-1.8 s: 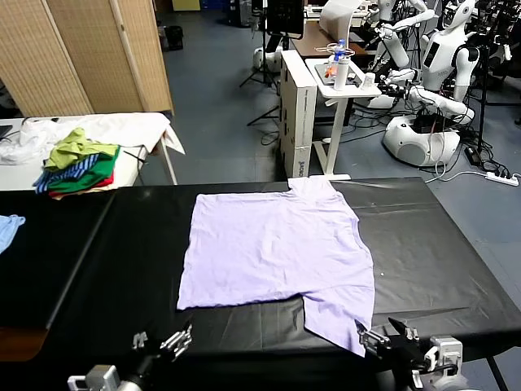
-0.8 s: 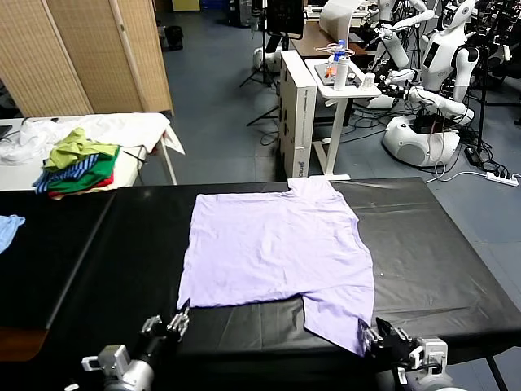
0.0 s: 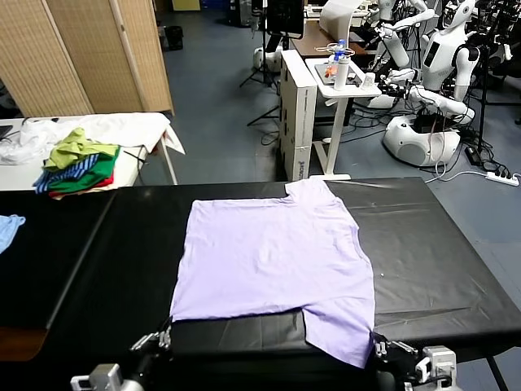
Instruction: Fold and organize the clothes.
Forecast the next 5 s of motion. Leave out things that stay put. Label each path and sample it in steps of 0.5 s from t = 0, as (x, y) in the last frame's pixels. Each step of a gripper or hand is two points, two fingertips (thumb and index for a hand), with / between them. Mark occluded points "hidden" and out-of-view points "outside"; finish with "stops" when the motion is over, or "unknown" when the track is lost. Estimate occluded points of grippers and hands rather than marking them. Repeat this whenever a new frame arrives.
lavender T-shirt: (282, 262) (276, 264) (272, 255) (270, 245) (270, 245) (270, 245) (268, 250) (263, 266) (259, 278) stops
robot's left gripper: (171, 317)/(174, 317) (164, 307)/(167, 307) (168, 280)/(171, 279) (175, 269)/(178, 269) (157, 282)/(188, 279) (157, 291)/(189, 288) (174, 292)/(178, 291) (157, 321)/(161, 321) (142, 340)/(168, 340) (140, 296)/(175, 292) (155, 247)/(183, 242)
robot's right gripper: (371, 333)/(368, 333) (363, 278)/(360, 278) (359, 241)/(356, 241) (353, 248)/(347, 248) (377, 266)/(346, 271) (367, 277)/(355, 280) (366, 288)/(363, 289) (367, 310)/(364, 311) (377, 302)/(344, 313) (375, 235)/(344, 241) (347, 208)/(320, 213)

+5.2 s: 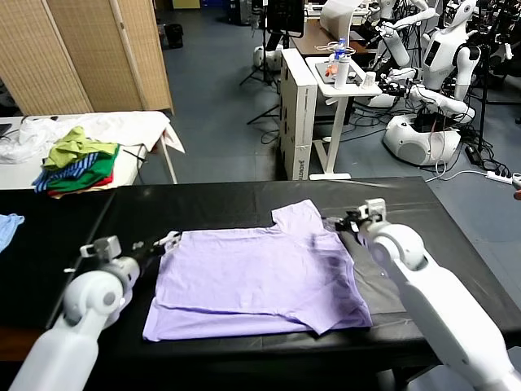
lavender T-shirt: (259, 279) (259, 279) (259, 279) (261, 276) (261, 277) (261, 287) (261, 297) (259, 300) stops
human hand: (519, 184)/(514, 195) (519, 187)/(506, 200) (518, 192)/(505, 205) (519, 191)/(514, 201) outside outside outside outside outside outside outside
robot's left gripper: (159, 236)/(186, 231) (162, 233)/(187, 229) (170, 237)/(178, 236) (176, 235)/(179, 235) (171, 235)/(174, 235) (160, 260)/(163, 260) (158, 285)/(161, 285) (152, 296)/(155, 296) (138, 310)/(158, 310) (138, 279)/(172, 275) (141, 283)/(173, 277)
robot's right gripper: (340, 204)/(314, 209) (335, 209)/(310, 213) (321, 212)/(316, 213) (322, 200)/(319, 200) (338, 215)/(335, 216) (353, 241)/(350, 242) (353, 262)/(351, 263) (350, 274)/(348, 275) (360, 263)/(331, 274) (354, 242)/(325, 247) (349, 243)/(323, 246)

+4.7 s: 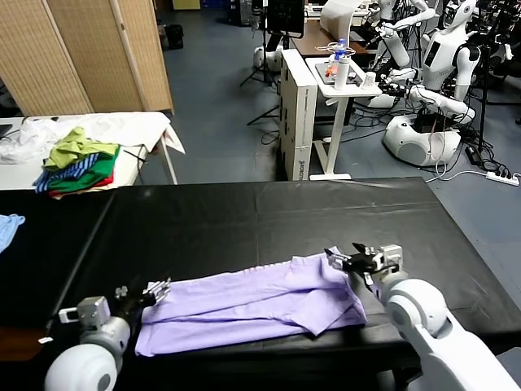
lavender T-shirt: (257, 303) (258, 303) (260, 301) (264, 296) (264, 296) (264, 296) (264, 296) (253, 296) (215, 296) (192, 294) (215, 293)
robot's left gripper: (142, 276)/(175, 271) (143, 285)/(166, 281) (161, 279)/(164, 279) (176, 261)/(179, 261) (153, 266)/(179, 263) (153, 288)/(184, 281) (162, 296)/(182, 290) (171, 294)/(174, 293) (114, 283)/(118, 283) (112, 277)/(117, 276) (203, 272)/(207, 271)
robot's right gripper: (351, 240)/(323, 245) (343, 244)/(326, 246) (349, 245)/(346, 245) (351, 251)/(347, 251) (367, 239)/(337, 244) (382, 238)/(351, 243) (381, 235)/(349, 240) (380, 235)/(349, 239) (377, 238)/(346, 243) (382, 243)/(351, 246) (384, 249)/(352, 252)

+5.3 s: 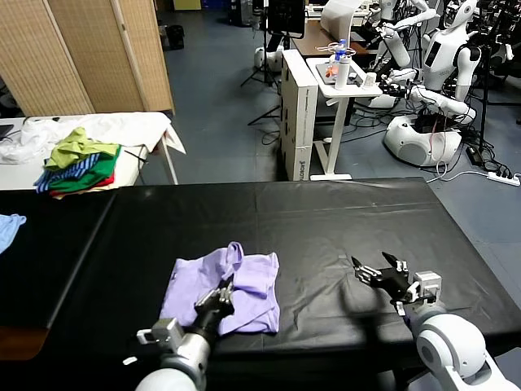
robot's left gripper: (231, 273)/(234, 273) (252, 275)/(256, 274) (254, 275)/(267, 273) (228, 261)/(259, 260) (185, 260)/(217, 262) (179, 263)/(212, 267) (176, 267)/(208, 269) (175, 269)/(207, 271) (175, 270)/(207, 272) (172, 273)/(205, 275) (166, 279)/(197, 275)
robot's right gripper: (382, 250)/(351, 254) (379, 254)/(348, 258) (361, 256)/(332, 264) (317, 266)/(289, 281) (282, 292)/(255, 314) (270, 300)/(252, 314) (275, 304)/(272, 306) (272, 298)/(252, 317) (263, 310)/(255, 318) (278, 310)/(268, 317) (304, 300)/(273, 316)

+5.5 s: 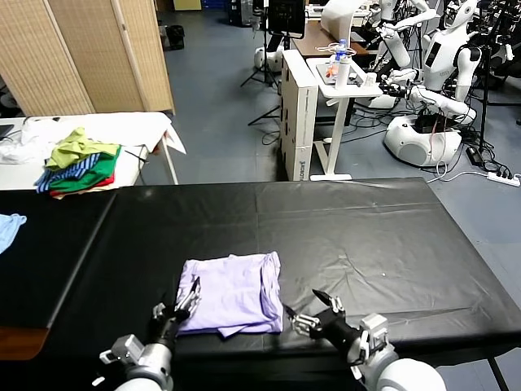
lavender T-shirt: (230, 295) (217, 291) (204, 287) (192, 284) (180, 281) (169, 279) (189, 288) (193, 290) (211, 291) (246, 290) (260, 288)
robot's left gripper: (174, 285)/(201, 275) (178, 291)/(199, 277) (189, 283)/(192, 281) (152, 263)/(155, 262) (81, 238)/(86, 239) (177, 250)/(181, 250) (225, 272)/(241, 271) (187, 257)/(221, 257) (167, 259)/(202, 259) (162, 262)/(196, 260) (165, 267)/(199, 265)
robot's right gripper: (312, 288)/(282, 301) (313, 285)/(283, 298) (313, 283)/(282, 295) (319, 277)/(289, 287) (318, 279)/(288, 289) (319, 281)/(290, 291) (308, 281)/(279, 289) (270, 283)/(242, 291) (246, 287)/(241, 288) (296, 278)/(294, 279) (331, 264)/(304, 272)

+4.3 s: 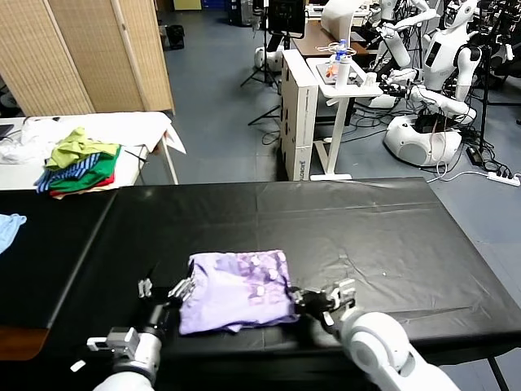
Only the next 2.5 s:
lavender T-shirt: (238, 292) (260, 288) stops
robot's left gripper: (162, 260)/(197, 259) (162, 265)/(197, 262) (165, 271)/(199, 268) (158, 303)/(194, 300) (150, 319)/(187, 316) (149, 321)/(187, 319)
robot's right gripper: (275, 286)/(272, 287) (315, 271)/(303, 275) (345, 238)/(313, 247) (379, 253)/(344, 261) (388, 289)/(352, 296) (390, 307)/(353, 313)

